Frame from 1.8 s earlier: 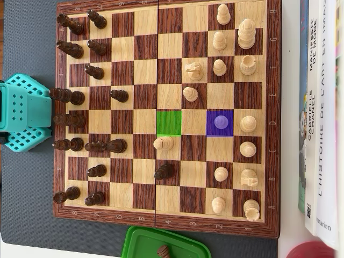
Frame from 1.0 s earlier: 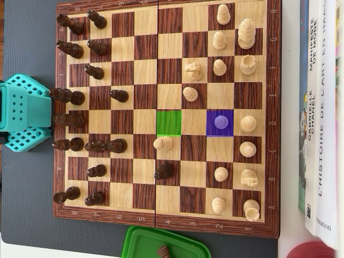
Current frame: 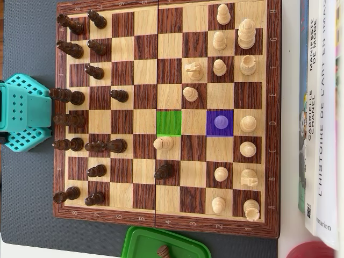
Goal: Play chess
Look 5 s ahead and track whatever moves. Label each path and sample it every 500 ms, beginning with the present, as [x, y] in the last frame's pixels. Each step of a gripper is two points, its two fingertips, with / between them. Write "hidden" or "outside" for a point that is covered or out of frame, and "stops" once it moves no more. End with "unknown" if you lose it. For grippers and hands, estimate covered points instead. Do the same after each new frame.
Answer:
gripper: outside outside outside outside outside outside [85, 89]/[83, 103] [115, 115]/[113, 127] [162, 120]/[160, 130] [209, 111]/[207, 121] [228, 115]/[225, 130]

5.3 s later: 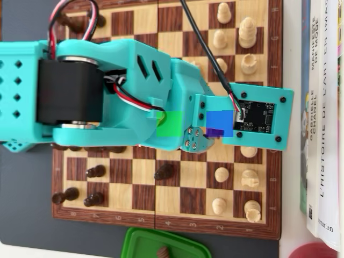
gripper: [234, 116]/[231, 131] [241, 118]/[238, 130] [247, 120]/[244, 133] [245, 121]/[242, 133] [243, 121]/[240, 133] [242, 121]/[240, 133] [245, 121]/[242, 133] [244, 121]/[243, 127] [244, 121]/[244, 124] [228, 118]/[227, 121] [201, 116]/[201, 118]

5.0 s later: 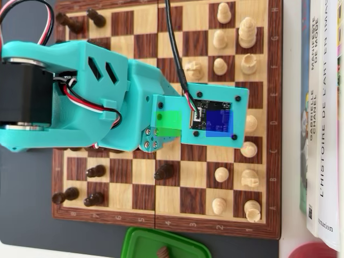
gripper: [201, 116]/[201, 118] [182, 115]/[182, 117] [182, 114]/[181, 116] [182, 114]/[181, 117] [186, 115]/[185, 117] [186, 115]/[185, 118] [186, 115]/[185, 119] [186, 115]/[185, 121] [187, 114]/[186, 121] [188, 113]/[187, 120] [180, 99]/[178, 108]

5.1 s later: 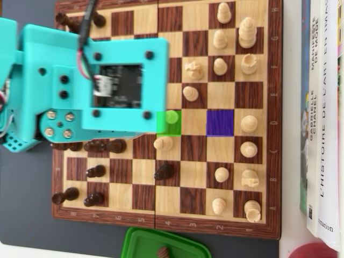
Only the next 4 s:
gripper: [174, 97]/[173, 107] [162, 96]/[161, 107] [93, 78]/[93, 93] outside outside outside outside outside outside

